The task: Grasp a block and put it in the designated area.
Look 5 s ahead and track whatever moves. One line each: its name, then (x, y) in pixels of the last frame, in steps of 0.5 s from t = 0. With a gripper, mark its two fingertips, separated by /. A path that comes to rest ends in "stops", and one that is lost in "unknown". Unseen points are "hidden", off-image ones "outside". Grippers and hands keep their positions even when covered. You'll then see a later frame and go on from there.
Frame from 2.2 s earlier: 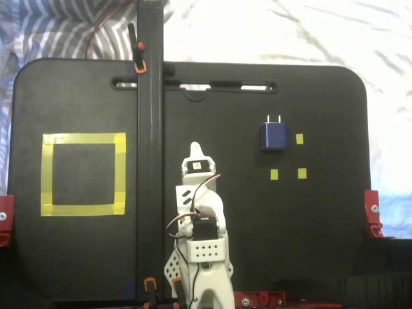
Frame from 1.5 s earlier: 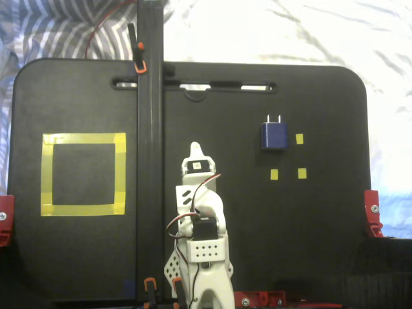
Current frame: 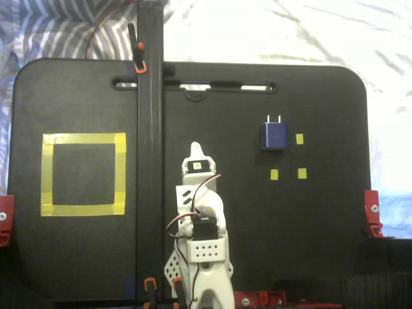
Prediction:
white robot gripper: (195, 143)/(196, 146) (198, 142)/(199, 145) (203, 138)/(204, 141) (214, 122)/(215, 126) (225, 129)/(228, 132) (244, 139)/(248, 140) (266, 140)/(271, 142) (281, 143)/(286, 144) (278, 141)/(287, 142) (266, 138)/(286, 140) (253, 137)/(287, 140)

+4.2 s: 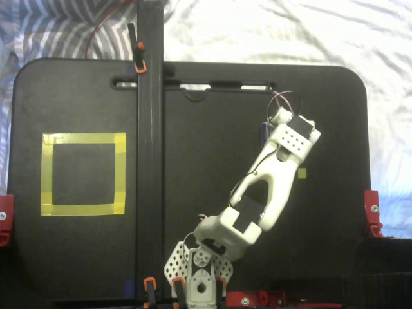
blue USB wall charger: (275, 135) (275, 135) (275, 135) (275, 135) (275, 135) (274, 134) (270, 132) (263, 129) hidden hidden hidden
white robot gripper: (274, 139)/(285, 140) (261, 138)/(287, 140) (250, 136)/(288, 140) (248, 136)/(286, 138) (252, 136)/(286, 138) (257, 136)/(286, 138) (256, 134)/(282, 136) (242, 129)/(268, 130) (211, 130)/(236, 130) (162, 144)/(185, 140) (112, 158)/(135, 149)

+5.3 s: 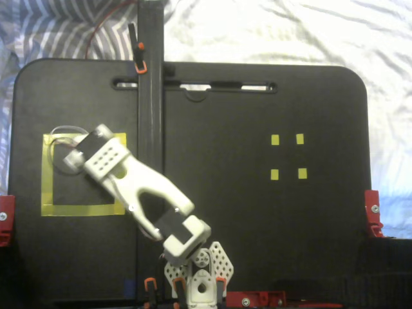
white robot gripper: (82, 166)/(104, 155) (76, 171)/(99, 162) (73, 175)/(97, 167) (71, 175)/(96, 169) (71, 173)/(97, 167) (69, 174)/(97, 166) (66, 175)/(99, 164) (67, 172)/(98, 160) (68, 168)/(97, 155) (70, 161)/(95, 146) (114, 125)/(133, 108)

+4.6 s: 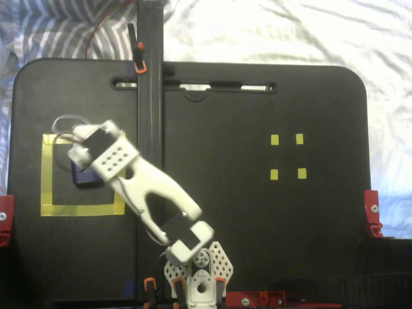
white robot gripper: (71, 157)/(95, 140) (125, 116)/(143, 99) (174, 80)/(184, 71) (202, 74)/(203, 77) (202, 100)/(202, 102) (201, 117)/(201, 120) (199, 133)/(199, 136) (198, 141)/(198, 144) (199, 143)/(200, 146) stops

